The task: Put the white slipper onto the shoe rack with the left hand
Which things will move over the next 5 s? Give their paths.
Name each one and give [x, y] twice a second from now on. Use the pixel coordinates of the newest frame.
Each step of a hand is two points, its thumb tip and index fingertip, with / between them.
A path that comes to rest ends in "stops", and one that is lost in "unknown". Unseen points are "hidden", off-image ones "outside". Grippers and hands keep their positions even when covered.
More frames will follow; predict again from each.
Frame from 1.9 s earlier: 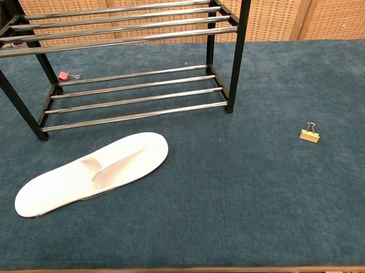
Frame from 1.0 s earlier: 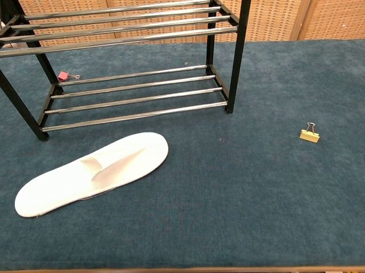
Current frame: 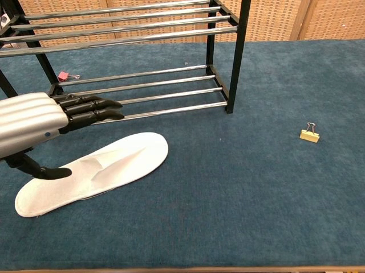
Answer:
white slipper: [92, 173] [92, 173] [92, 174] [97, 167] [105, 146] [98, 133] [98, 120] [94, 110] [85, 107] [79, 106] [75, 105]
left robot hand: [71, 172]/[124, 117] [100, 173]/[146, 135] [107, 171]/[135, 157] [106, 159]/[130, 150] [109, 136]/[132, 125] [105, 119]/[125, 108] [108, 105]/[124, 95] [104, 93]/[116, 83] [94, 88]/[103, 78] [85, 87]/[92, 77] [79, 86]/[84, 75]

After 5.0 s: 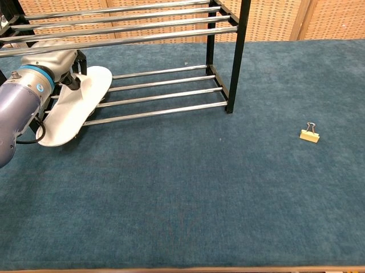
left robot hand: [79, 86]/[84, 75] [81, 93]/[85, 79] [82, 97]/[86, 78] [82, 98]/[87, 78] [83, 100]/[89, 79] [84, 103]/[90, 82] [83, 101]/[90, 80] [82, 97]/[90, 78] [83, 97]/[93, 78] [87, 101]/[97, 82] [94, 104]/[106, 85]

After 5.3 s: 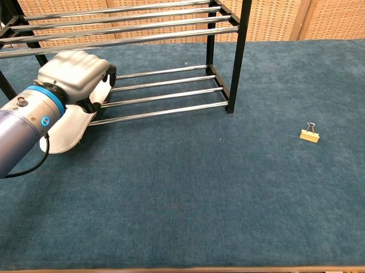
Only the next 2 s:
left robot hand: [100, 105]/[112, 86] [131, 119]/[147, 100] [157, 142]/[180, 125] [64, 145]/[95, 110] outside

